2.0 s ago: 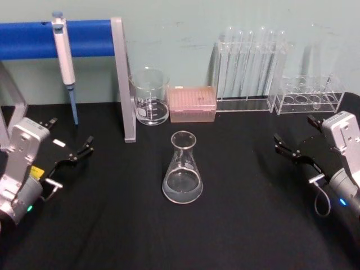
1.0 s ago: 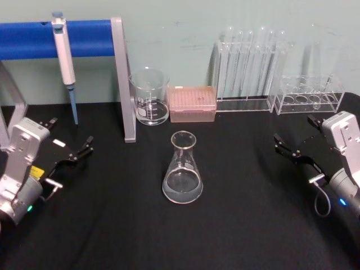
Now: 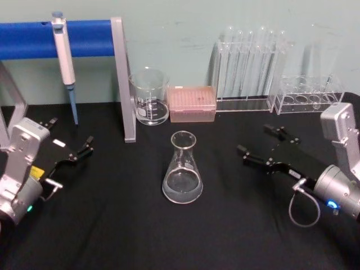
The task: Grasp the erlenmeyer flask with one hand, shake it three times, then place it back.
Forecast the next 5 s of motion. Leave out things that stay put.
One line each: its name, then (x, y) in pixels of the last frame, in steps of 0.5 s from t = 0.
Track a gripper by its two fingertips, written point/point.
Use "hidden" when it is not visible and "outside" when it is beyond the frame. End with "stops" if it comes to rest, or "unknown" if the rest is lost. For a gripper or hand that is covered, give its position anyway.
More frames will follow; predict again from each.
glass erlenmeyer flask: (183, 170) (183, 170) (183, 170) (183, 170) (183, 170) (183, 170) (183, 170) (183, 170) (185, 165) (188, 147) (192, 135)
robot's right gripper: (241, 150)/(267, 130) (211, 162)/(234, 139) (186, 165)/(207, 140) (172, 164)/(192, 139) (167, 160)/(187, 135) (165, 158)/(185, 133) (166, 156)/(184, 135) (170, 151)/(179, 140) (171, 148)/(180, 137) (177, 121)/(188, 110) (186, 97)/(198, 85)

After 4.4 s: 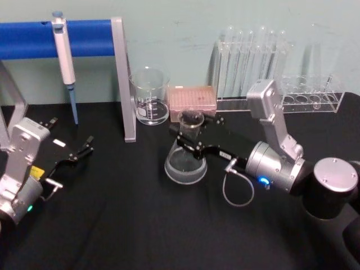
glass erlenmeyer flask: (187, 150) (191, 138) (196, 126) (200, 114) (189, 125) (179, 136) (161, 155) (142, 183) (143, 179) (168, 156) (198, 131)
robot's right gripper: (175, 129)/(185, 118) (185, 99)/(197, 88) (189, 89)/(202, 78) (188, 91)/(201, 80) (188, 92)/(201, 82) (178, 101)/(190, 90) (145, 133)/(156, 119) (122, 164)/(131, 147) (122, 163)/(131, 146) (155, 119)/(167, 106) (195, 91)/(208, 81)

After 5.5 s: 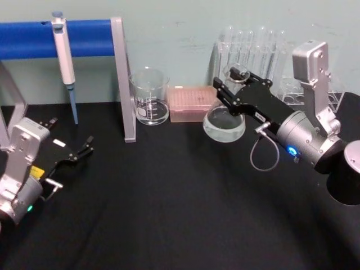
glass erlenmeyer flask: (228, 106) (212, 116) (190, 135) (167, 158) (178, 147) (188, 135) (219, 118) (232, 113) (223, 116) (202, 129) (186, 137)
robot's right gripper: (220, 82)/(234, 74) (207, 89)/(220, 81) (176, 111)/(188, 101) (152, 136)/(163, 123) (147, 142)/(157, 128) (177, 112)/(189, 101) (210, 93)/(223, 85) (224, 88)/(238, 81) (214, 92)/(228, 83) (191, 104)/(204, 94) (174, 113)/(186, 102)

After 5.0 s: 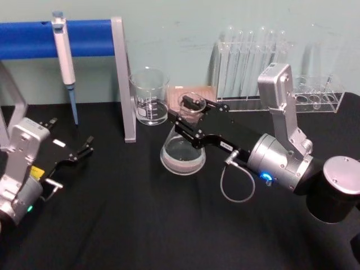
glass erlenmeyer flask: (186, 137) (183, 135) (181, 135) (181, 145) (180, 155) (181, 161) (182, 166) (183, 168) stops
robot's right gripper: (174, 113)/(186, 102) (171, 112)/(183, 101) (169, 112)/(181, 101) (168, 122)/(180, 111) (168, 134)/(179, 123) (168, 141)/(179, 130) (170, 146)/(180, 135) (169, 148)/(180, 138) (169, 149)/(180, 139) (169, 150)/(181, 139) (164, 156)/(186, 134)

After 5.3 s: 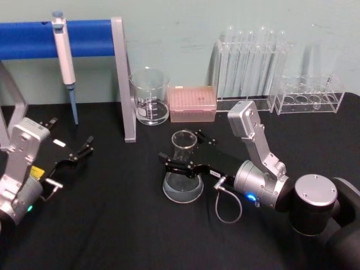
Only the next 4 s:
robot's right gripper: (164, 156)/(187, 134) (177, 165)/(199, 141) (201, 168)/(223, 143) (230, 130)/(258, 112) (244, 119)/(275, 108) (241, 139)/(271, 129) (240, 144)/(270, 133) stops

